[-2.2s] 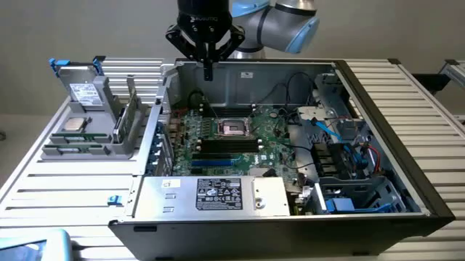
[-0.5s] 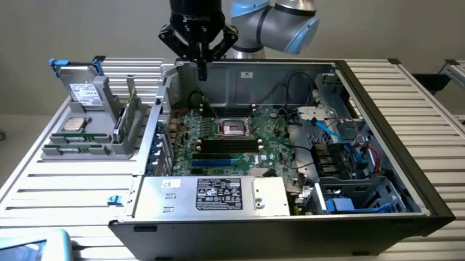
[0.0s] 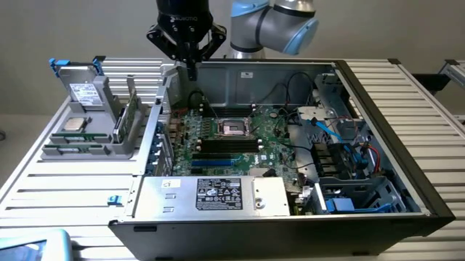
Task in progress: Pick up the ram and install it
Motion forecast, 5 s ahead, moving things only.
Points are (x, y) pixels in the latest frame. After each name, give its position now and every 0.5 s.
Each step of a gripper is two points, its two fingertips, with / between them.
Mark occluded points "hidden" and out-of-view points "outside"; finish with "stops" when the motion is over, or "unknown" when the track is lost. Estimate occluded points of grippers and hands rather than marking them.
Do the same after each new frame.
gripper: (193, 77)/(193, 77) (182, 77)/(182, 77) (170, 77)/(169, 77) (158, 77)/(157, 77) (146, 77)/(145, 77) (133, 77)/(133, 77) (121, 78)/(120, 78) (109, 78)/(108, 78) (97, 79)/(96, 79) (86, 79)/(85, 79) (75, 78)/(74, 78)

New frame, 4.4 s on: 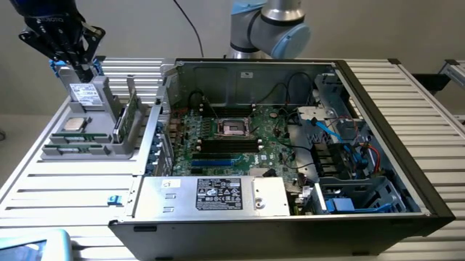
gripper: (88, 79)/(87, 79) (77, 78)/(76, 78) (66, 77)/(65, 77) (55, 76)/(54, 76) (48, 75)/(47, 74) stops

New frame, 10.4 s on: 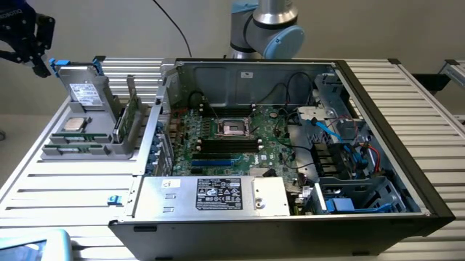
gripper: (45, 74)/(44, 75) (45, 75)/(44, 75) (45, 75)/(44, 75) (44, 75)/(44, 76) (44, 76)/(44, 76) (44, 76)/(43, 77) (43, 77)/(43, 77) (43, 77)/(43, 77) (44, 77)/(43, 78) (47, 74)/(40, 81) (49, 77)/(42, 86)

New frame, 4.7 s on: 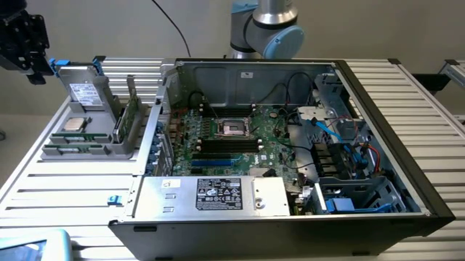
gripper: (48, 75)/(41, 83) (50, 79)/(43, 87) (52, 83)/(45, 91) (56, 87)/(50, 95) (60, 90)/(53, 99) (63, 94)/(57, 102) (65, 97)/(59, 106) (68, 100)/(60, 110) (70, 104)/(63, 114) (73, 107)/(66, 117) (74, 111)/(67, 122)

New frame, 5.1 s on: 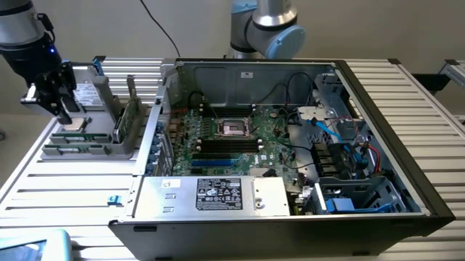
gripper: (74, 112)/(67, 123) (75, 116)/(68, 127) (77, 120)/(70, 132) (79, 124)/(72, 135) (80, 127)/(74, 138) (81, 130)/(75, 141) (82, 133)/(76, 144) (83, 134)/(76, 146) (83, 137)/(77, 148) (83, 139)/(78, 150) (84, 140)/(79, 152)

